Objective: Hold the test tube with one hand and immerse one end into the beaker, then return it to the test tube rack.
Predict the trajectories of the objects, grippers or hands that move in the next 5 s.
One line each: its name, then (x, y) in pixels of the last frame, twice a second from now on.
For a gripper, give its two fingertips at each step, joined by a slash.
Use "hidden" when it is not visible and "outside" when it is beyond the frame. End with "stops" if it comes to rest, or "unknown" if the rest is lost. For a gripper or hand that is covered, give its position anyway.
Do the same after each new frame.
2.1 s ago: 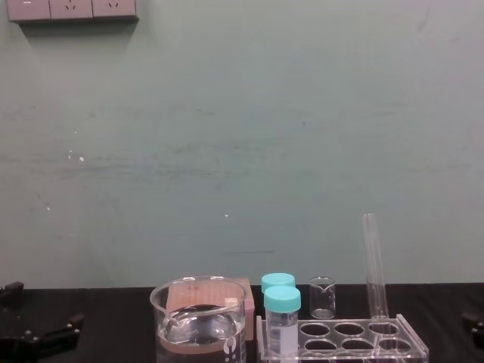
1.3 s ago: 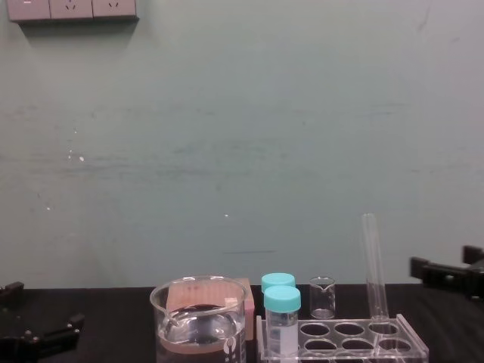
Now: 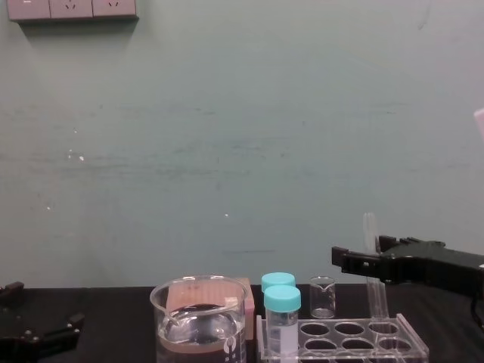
glass test tube: (377, 298) (377, 298) (377, 298) (377, 298) (376, 296) (373, 290) (375, 269) (389, 209) (405, 170) (410, 163) (409, 167)
right gripper: (337, 256)/(382, 244) (337, 260)/(382, 248) (338, 261)/(380, 249) (347, 258)/(373, 251) (352, 255)/(369, 251) (349, 249)/(366, 244) (352, 226)/(368, 222) (368, 166)/(386, 162) (385, 127)/(403, 122) (389, 121)/(408, 116) (389, 124)/(408, 119)

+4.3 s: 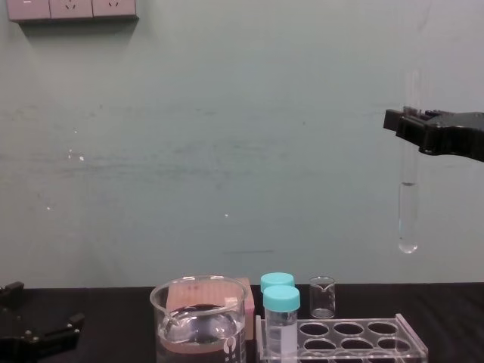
glass test tube: (410, 162) (409, 166) (409, 169) (409, 171) (333, 152) (256, 149) (205, 177) (191, 214) (190, 240) (191, 260) (194, 271)
right gripper: (389, 119)/(408, 115) (389, 123)/(408, 118) (389, 126)/(408, 122) (388, 128)/(407, 124) (314, 107)/(333, 102) (236, 102)/(255, 97) (182, 130)/(199, 125) (166, 168)/(184, 162) (165, 196)/(182, 190) (166, 217)/(183, 211) (169, 229)/(186, 224)

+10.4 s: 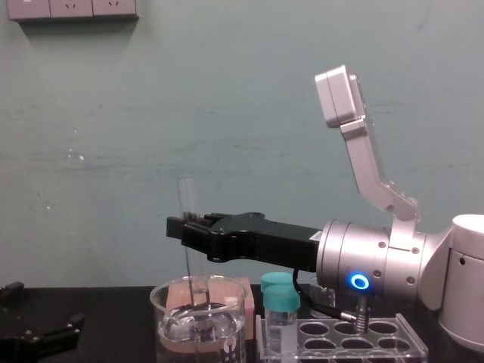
glass test tube: (197, 269) (199, 269) (199, 268) (200, 261) (201, 243) (216, 178) (290, 130) (358, 167) (377, 216) (382, 234) (380, 240)
right gripper: (172, 227)/(189, 222) (175, 227)/(191, 222) (175, 226)/(191, 220) (176, 217)/(193, 211) (177, 197)/(194, 192) (192, 134)/(210, 129) (269, 83)/(288, 79) (338, 122)/(357, 117) (355, 172)/(373, 167) (360, 189)/(379, 183) (359, 195)/(377, 189)

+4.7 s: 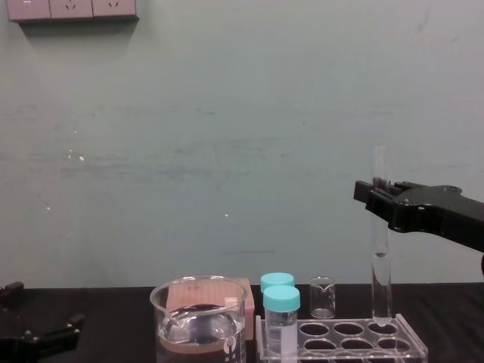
glass test tube: (380, 236) (380, 242) (377, 258) (376, 268) (375, 277) (374, 285) (374, 291) (372, 295) (370, 297) stops
right gripper: (359, 191)/(378, 185) (358, 197)/(377, 192) (355, 213)/(372, 208) (354, 225)/(370, 219) (352, 234)/(369, 228) (351, 242)/(368, 236) (350, 250)/(367, 245) (346, 253)/(369, 245) (341, 254)/(372, 243) (337, 229)/(381, 214) (405, 187)/(459, 174)

